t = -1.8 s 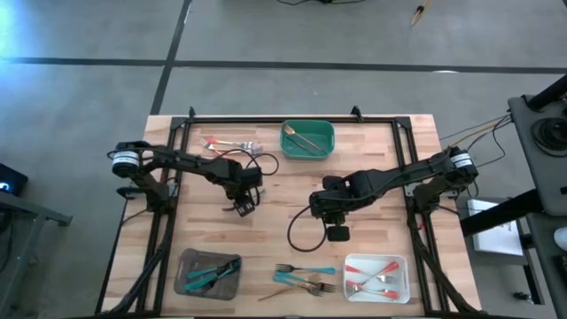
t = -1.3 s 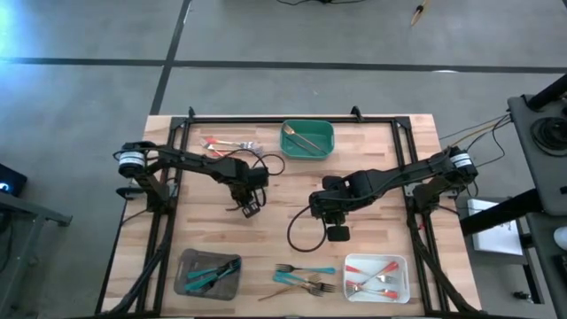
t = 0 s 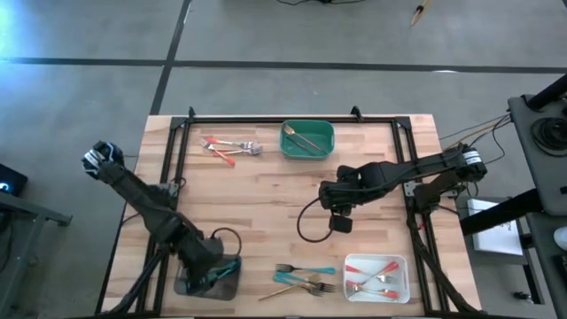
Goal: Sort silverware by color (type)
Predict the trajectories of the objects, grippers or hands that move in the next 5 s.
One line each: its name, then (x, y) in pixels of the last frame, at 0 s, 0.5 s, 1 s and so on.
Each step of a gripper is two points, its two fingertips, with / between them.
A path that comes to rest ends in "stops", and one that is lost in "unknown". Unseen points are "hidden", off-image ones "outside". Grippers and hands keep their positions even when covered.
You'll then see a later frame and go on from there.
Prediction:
teal-handled black fork: (306, 269) (306, 269) (306, 269) (306, 269) (306, 269) (306, 269) (306, 269) (305, 267) (290, 233) (271, 186) (262, 174)
robot's left gripper: (204, 275)/(204, 275) (206, 274)/(207, 276) (215, 269)/(216, 277) (217, 262)/(217, 270) (215, 249)/(214, 257) (218, 245)/(217, 253) (217, 244)/(216, 252) (218, 241)/(218, 250) (229, 224)/(231, 232) (241, 198)/(245, 205) (244, 189)/(250, 195)
robot's right gripper: (333, 206)/(333, 202) (328, 210)/(329, 205) (316, 223)/(317, 219) (302, 247)/(302, 243) (295, 270)/(295, 266) (301, 272)/(300, 268) (303, 273)/(303, 268) (301, 266)/(301, 266) (286, 229)/(286, 229) (262, 181)/(263, 180) (254, 168)/(254, 168)

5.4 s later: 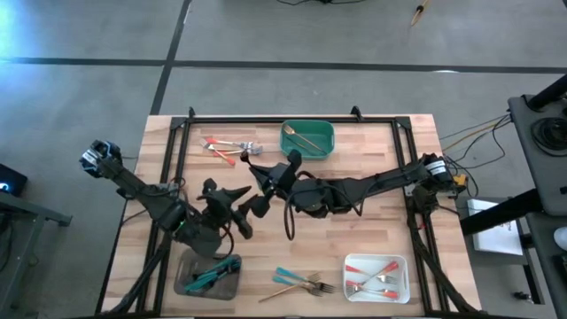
teal-handled black fork: (260, 173) (258, 174) (256, 175) (254, 175) (252, 178) (250, 184) (248, 190) (245, 197) hidden hidden hidden
robot's left gripper: (252, 187)/(257, 193) (258, 177)/(263, 182) (259, 177)/(262, 180) (257, 176)/(262, 181) (254, 171)/(258, 175) (257, 175)/(257, 175) (254, 174)/(254, 174) (243, 205)/(243, 205) (206, 261)/(206, 261) (200, 285)/(200, 285) (199, 283)/(199, 288)
robot's right gripper: (251, 166)/(251, 166) (250, 168)/(250, 167) (249, 168)/(249, 168) (248, 172)/(248, 171) (246, 174)/(246, 174) (247, 174)/(247, 173) (254, 175)/(258, 167) (279, 179)/(284, 170) (288, 186)/(292, 179) (293, 192)/(298, 185) (293, 195)/(298, 188)

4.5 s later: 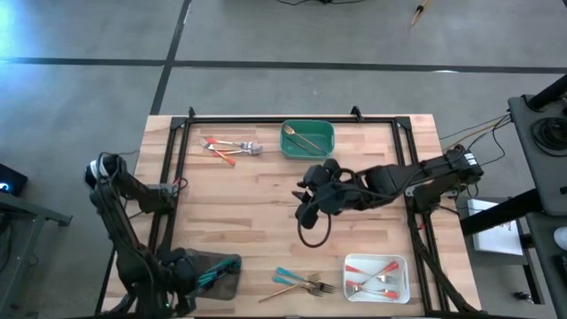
robot's left gripper: (200, 285)/(200, 285) (199, 283)/(199, 288) (195, 252)/(197, 264) (196, 245)/(200, 257) stops
robot's right gripper: (293, 192)/(298, 185) (293, 195)/(298, 188) (296, 239)/(298, 232) (303, 272)/(304, 266) (304, 280)/(305, 273) (305, 282)/(306, 275) (307, 284)/(307, 278) (305, 285)/(305, 279) (303, 283)/(303, 276) (299, 281)/(300, 275) (294, 279)/(296, 274)

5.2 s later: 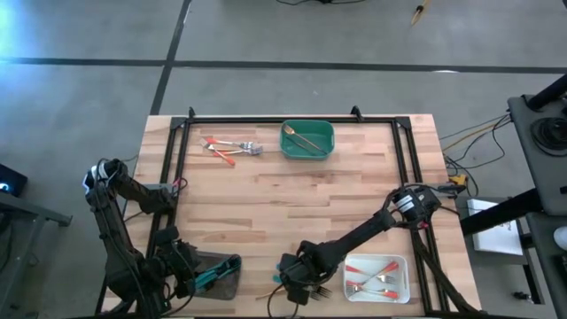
teal-handled black fork: (304, 279) (303, 275) (294, 264) (270, 239) (245, 206) (245, 183) (247, 168) (249, 156) (248, 159) stops
robot's left gripper: (197, 249)/(200, 260) (197, 249)/(200, 260) (204, 246)/(208, 258) (216, 237)/(220, 247) (224, 222)/(229, 230) (219, 195)/(227, 205) (208, 175)/(214, 184) (233, 172)/(236, 183) (245, 160)/(250, 170) (253, 158)/(259, 168) (255, 165)/(258, 170)
robot's right gripper: (294, 276)/(295, 273) (293, 273)/(293, 273) (285, 262)/(285, 262) (265, 235)/(265, 235) (242, 201)/(242, 201) (242, 178)/(242, 178) (248, 156)/(248, 156) stops

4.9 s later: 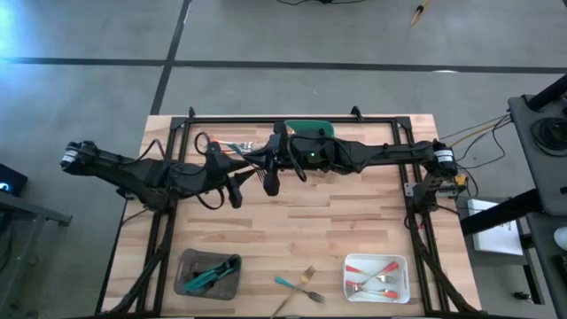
teal-handled black fork: (248, 161) (245, 160) (242, 158) (223, 209) (203, 256) (209, 271) (212, 272) stops
robot's left gripper: (254, 163)/(257, 169) (256, 163)/(256, 164) (250, 162)/(250, 162) (222, 228)/(222, 228) (198, 263)/(198, 263) (202, 269)/(202, 269) (203, 273)/(202, 279) (216, 257)/(214, 267) (222, 241)/(221, 252) stops
robot's right gripper: (245, 156)/(245, 156) (245, 156)/(245, 156) (251, 152)/(252, 149) (283, 169)/(285, 162) (288, 197)/(290, 192) (292, 232)/(294, 226) (294, 242)/(296, 236) (303, 268)/(301, 263) (304, 284)/(302, 280) (303, 285)/(300, 281) (297, 277)/(296, 276)

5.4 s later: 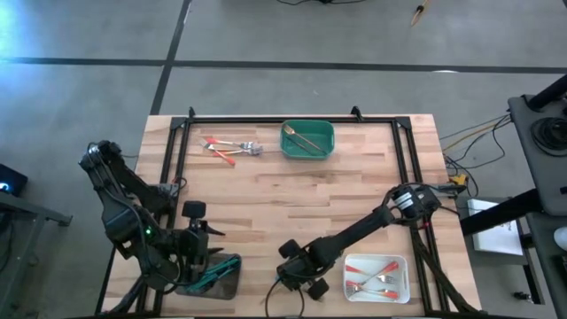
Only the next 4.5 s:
gold fork: hidden hidden hidden (293, 128) (296, 130) (299, 133) (302, 137) (302, 143) stops
robot's left gripper: (224, 236)/(224, 247) (224, 233)/(223, 244) (221, 212)/(223, 224) (225, 186)/(230, 196) (231, 175)/(237, 184) (238, 180)/(244, 189) stops
robot's right gripper: (296, 275)/(296, 275) (284, 260)/(284, 260) (283, 192)/(283, 192) (303, 137)/(303, 137) (308, 131)/(308, 131) (308, 135)/(308, 135) (310, 139)/(310, 138) (314, 145)/(315, 141) (331, 140)/(332, 139) (334, 146)/(335, 145)

